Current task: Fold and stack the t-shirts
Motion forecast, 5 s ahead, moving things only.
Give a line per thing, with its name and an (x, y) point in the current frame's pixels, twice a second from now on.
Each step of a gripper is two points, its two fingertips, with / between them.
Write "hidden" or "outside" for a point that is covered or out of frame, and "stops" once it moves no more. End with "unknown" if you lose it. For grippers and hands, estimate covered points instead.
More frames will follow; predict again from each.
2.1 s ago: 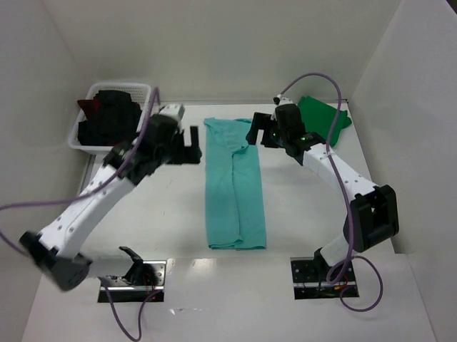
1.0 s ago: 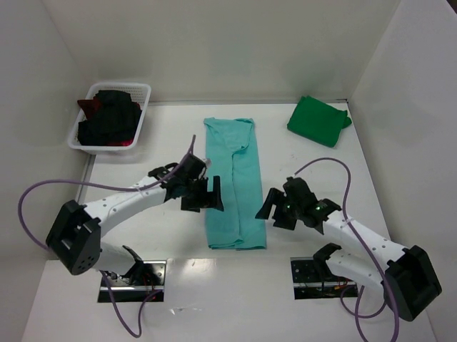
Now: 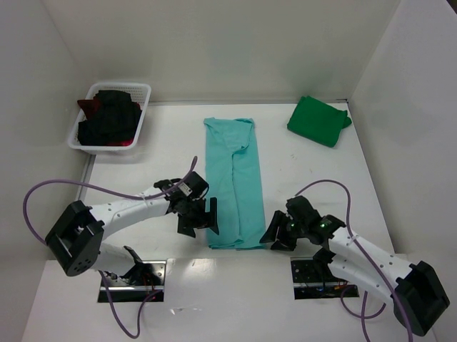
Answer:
teal t-shirt: (234, 185) (234, 185) (234, 185) (234, 185) (234, 184) (233, 180) (232, 167) (230, 162) (230, 158) (229, 154) (229, 150)
robot's left gripper: (196, 236)/(218, 233) (199, 240)/(217, 236) (202, 244)/(218, 241) (205, 246)/(213, 244) (209, 244)/(209, 244) (218, 223)/(218, 223) (209, 194)/(209, 194) (208, 174)/(208, 174) (209, 164)/(209, 164) (209, 156)/(209, 156) (208, 152)/(209, 152)
robot's right gripper: (260, 242)/(270, 247) (260, 243)/(268, 247) (260, 242)/(266, 244) (259, 240)/(264, 242) (260, 241)/(260, 241) (254, 228)/(254, 228) (257, 194)/(257, 194) (253, 168)/(253, 168) (246, 160)/(246, 160) (250, 155)/(250, 155) (250, 153)/(250, 153)

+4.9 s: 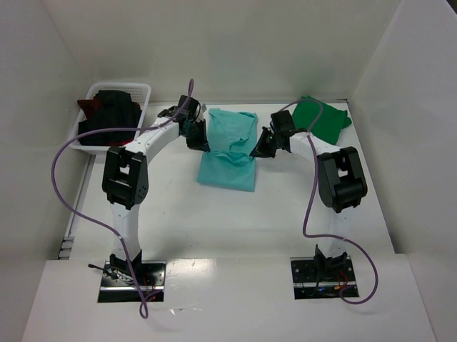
robot's left gripper: (209, 151)/(209, 151) (202, 149)/(204, 149) (199, 139)/(209, 137) (202, 157)/(202, 157) (209, 159)/(209, 159) (213, 144)/(214, 144) (205, 138)/(213, 136) (193, 150)/(208, 146) (197, 178)/(212, 174) (202, 181)/(212, 178) (211, 182)/(211, 182)
robot's right gripper: (251, 155)/(251, 155) (250, 149)/(250, 149) (246, 139)/(261, 147) (256, 146)/(258, 147) (254, 150)/(256, 152) (254, 154)/(256, 155) (254, 157)/(257, 159) (255, 169)/(267, 175) (253, 179)/(264, 183) (256, 180)/(263, 183) (256, 180)/(256, 180)

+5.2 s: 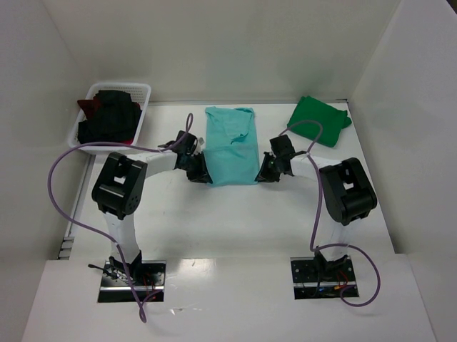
teal t-shirt: (232, 148) (230, 159) (229, 173) (228, 174) (228, 169) (225, 165) stops
robot's left gripper: (211, 182)/(211, 182) (210, 194)/(210, 194) (204, 205)/(204, 205) (209, 163)/(209, 163) (201, 155)/(201, 155) (189, 157)/(204, 149) (195, 171)/(200, 168) (202, 176)/(204, 175) (194, 176)/(205, 169) (197, 161)/(197, 161) (196, 157)/(198, 156)
robot's right gripper: (256, 180)/(256, 180) (256, 189)/(256, 189) (256, 200)/(256, 200) (258, 161)/(258, 161) (248, 151)/(248, 151) (241, 134)/(255, 140) (249, 144)/(249, 144) (240, 144)/(240, 144) (234, 134)/(239, 136) (239, 152)/(239, 152) (222, 170)/(222, 170)

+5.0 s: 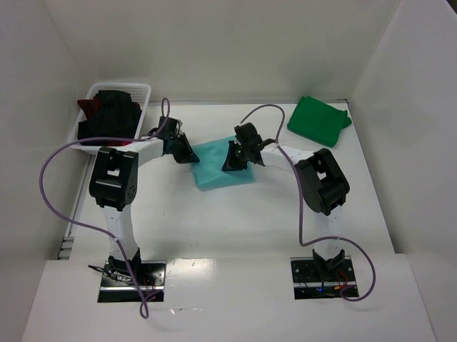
teal t-shirt: (222, 163) (221, 165) (221, 166) (221, 167) (219, 168) (217, 170) (215, 170) (217, 162) (220, 151) (249, 118) (285, 109)
robot's left gripper: (198, 160)/(198, 160) (196, 155)/(199, 153) (209, 185)/(209, 185) (204, 194)/(204, 194) (194, 187)/(196, 186) (192, 162)/(205, 155) (185, 160)/(199, 152) (184, 163)/(198, 155) (180, 158)/(193, 151) stops
robot's right gripper: (223, 169)/(223, 169) (220, 164)/(220, 164) (218, 177)/(218, 177) (231, 168)/(233, 168) (242, 164)/(252, 167) (241, 170)/(250, 174) (230, 170)/(238, 174) (226, 174)/(226, 174) (232, 154)/(232, 154) (276, 111)/(276, 111) (312, 96)/(312, 96)

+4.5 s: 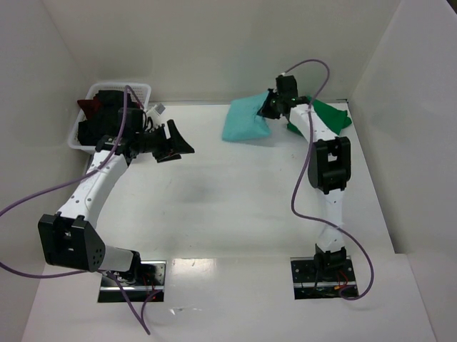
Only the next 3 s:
teal t-shirt: (247, 118) (283, 109) (309, 108) (319, 116) stops
robot's left gripper: (181, 156)/(193, 150) (183, 156)/(195, 150) (184, 154)/(195, 147) (185, 154)/(196, 147) (166, 130)/(183, 124) (137, 134)/(161, 127) unknown
robot's right gripper: (259, 114)/(259, 114) (296, 102)/(296, 102) (332, 102)/(332, 102) (328, 122)/(340, 130) (313, 85)/(335, 93) (286, 134)/(306, 142) unknown

